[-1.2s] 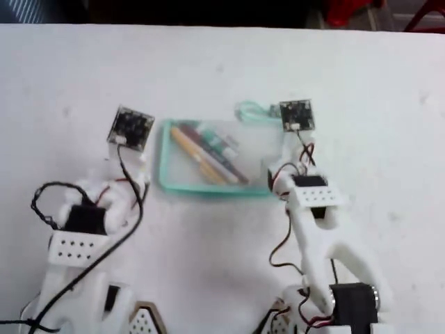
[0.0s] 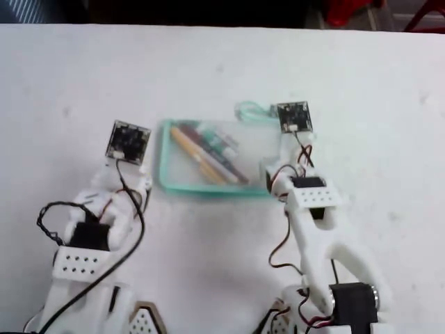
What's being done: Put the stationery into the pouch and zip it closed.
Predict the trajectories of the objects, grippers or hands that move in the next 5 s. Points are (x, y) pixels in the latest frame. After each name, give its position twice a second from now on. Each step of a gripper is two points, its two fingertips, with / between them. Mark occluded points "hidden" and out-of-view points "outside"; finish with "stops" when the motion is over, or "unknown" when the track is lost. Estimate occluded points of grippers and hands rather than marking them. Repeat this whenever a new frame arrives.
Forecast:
left gripper: (129, 189)/(132, 190) (125, 177)/(128, 178) (111, 169)/(114, 170) (95, 162)/(97, 164) (106, 162)/(108, 164) (124, 181)/(127, 182) (129, 204)/(131, 206) (129, 213)/(131, 214) stops
right gripper: (273, 168)/(279, 167) (281, 168)/(286, 168) (295, 169)/(301, 169) (311, 171)/(317, 170) (302, 168)/(307, 168) (286, 176)/(291, 175) (282, 198)/(287, 197) (281, 218)/(286, 218) (281, 229)/(286, 228) stops

